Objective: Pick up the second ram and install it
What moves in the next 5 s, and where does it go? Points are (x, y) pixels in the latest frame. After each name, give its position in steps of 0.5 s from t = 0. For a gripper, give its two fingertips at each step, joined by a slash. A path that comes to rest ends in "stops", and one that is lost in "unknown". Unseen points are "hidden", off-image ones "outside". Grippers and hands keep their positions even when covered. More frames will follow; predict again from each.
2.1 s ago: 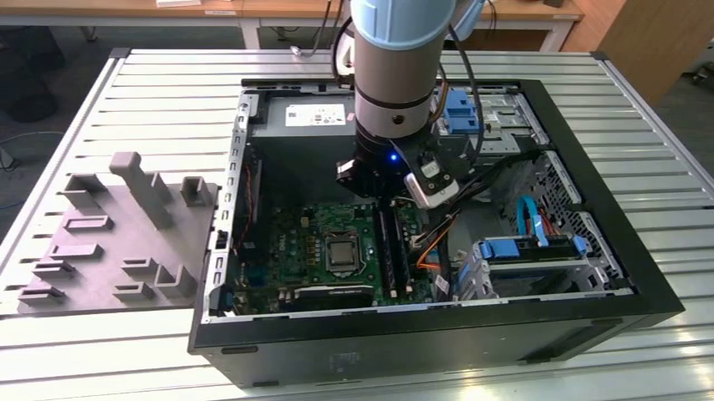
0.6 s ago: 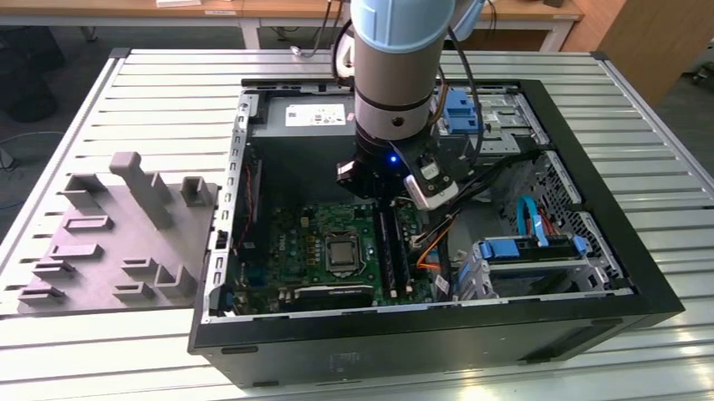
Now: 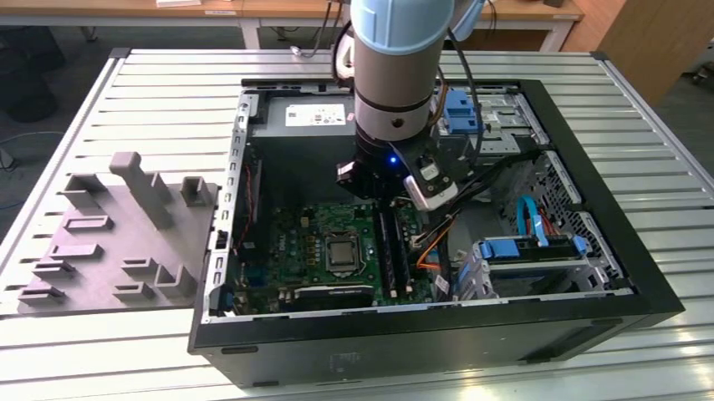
gripper: (384, 210)/(384, 210) (384, 210)/(383, 210) (384, 211)/(383, 211) (384, 210)/(383, 211) (384, 208)/(384, 208) (385, 204)/(385, 204) (386, 199)/(385, 199) (386, 201)/(385, 201) (387, 206)/(386, 206) (388, 214)/(388, 214) (390, 223)/(389, 224)

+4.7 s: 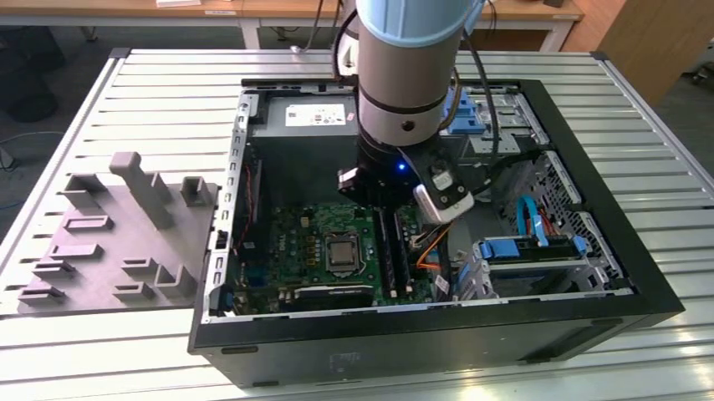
gripper: (389, 218)/(388, 218) (391, 228)/(390, 228) (392, 239)/(392, 239) (394, 250)/(394, 250) (395, 256)/(395, 256) (395, 258)/(395, 258) (395, 262)/(394, 262) (394, 265)/(394, 265) stops

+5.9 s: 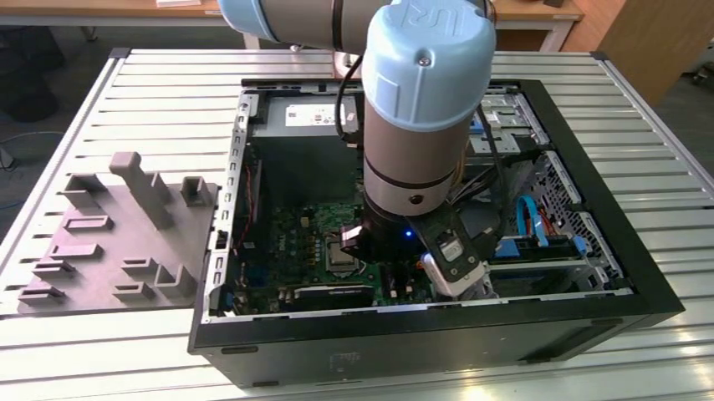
gripper: (393, 271)/(393, 271) (393, 271)/(393, 271) (393, 271)/(393, 271) (393, 271)/(393, 271) (394, 269)/(393, 269) (395, 264)/(394, 264) (396, 261)/(395, 261) (395, 259)/(395, 259) (394, 251)/(393, 251) (392, 239)/(392, 240) (390, 230)/(390, 230)

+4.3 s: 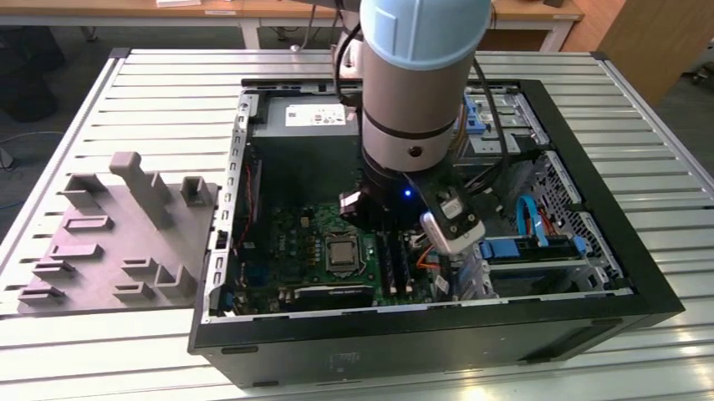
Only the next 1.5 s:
gripper: (393, 244)/(392, 244) (391, 233)/(390, 233) stops

